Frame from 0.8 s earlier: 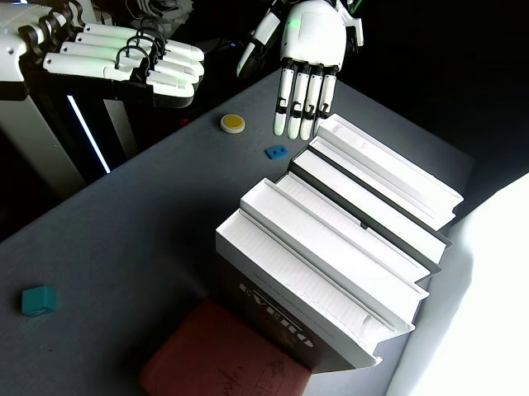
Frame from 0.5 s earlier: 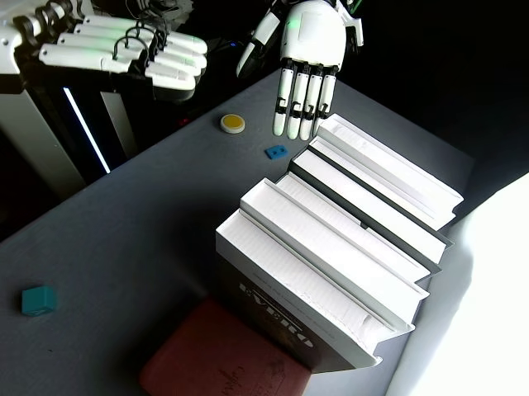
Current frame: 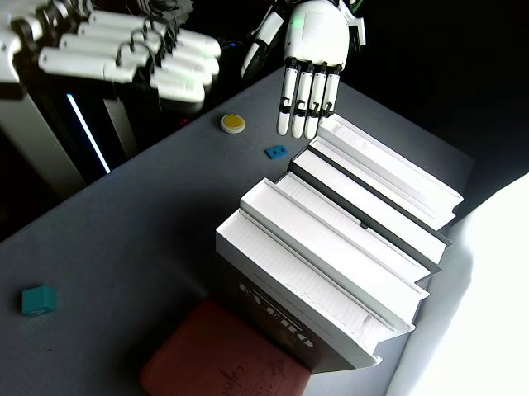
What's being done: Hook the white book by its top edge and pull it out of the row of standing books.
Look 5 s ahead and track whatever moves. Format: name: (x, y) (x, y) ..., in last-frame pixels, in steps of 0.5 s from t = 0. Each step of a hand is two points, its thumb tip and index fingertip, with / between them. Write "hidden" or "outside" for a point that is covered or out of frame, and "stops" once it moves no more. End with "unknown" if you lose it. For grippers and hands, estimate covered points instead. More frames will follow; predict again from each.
white hardcover book: (314, 276) (314, 276) (314, 276) (314, 276) (314, 276) (314, 276) (314, 276) (314, 276) (314, 275) (311, 270) (308, 265)
left white robot hand: (150, 45)/(220, 48) (171, 70)/(246, 76) (167, 93)/(244, 107) (151, 92)/(233, 108) (155, 99)/(239, 120) (172, 120)/(253, 154) (189, 147)/(267, 192) (202, 159)/(281, 195) (209, 160)/(290, 185) (198, 153)/(277, 174) (187, 145)/(264, 163)

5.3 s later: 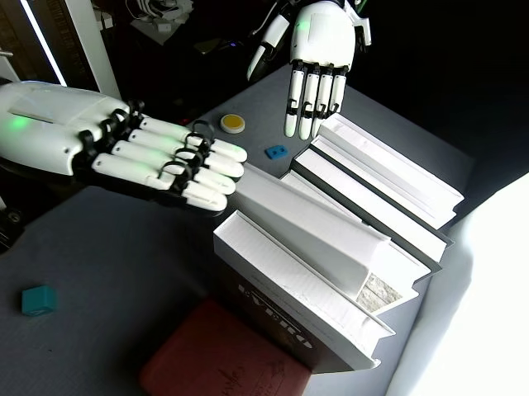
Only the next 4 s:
white hardcover book: (298, 254) (278, 237) (264, 232) (254, 239) (247, 249) (242, 256) stops
left white robot hand: (172, 137)/(246, 155) (150, 117)/(222, 132) (139, 114)/(207, 125) (126, 145)/(183, 172) (121, 163)/(171, 198) (113, 157)/(162, 194) (95, 160)/(140, 208) (97, 131)/(149, 184) (103, 109)/(166, 155)

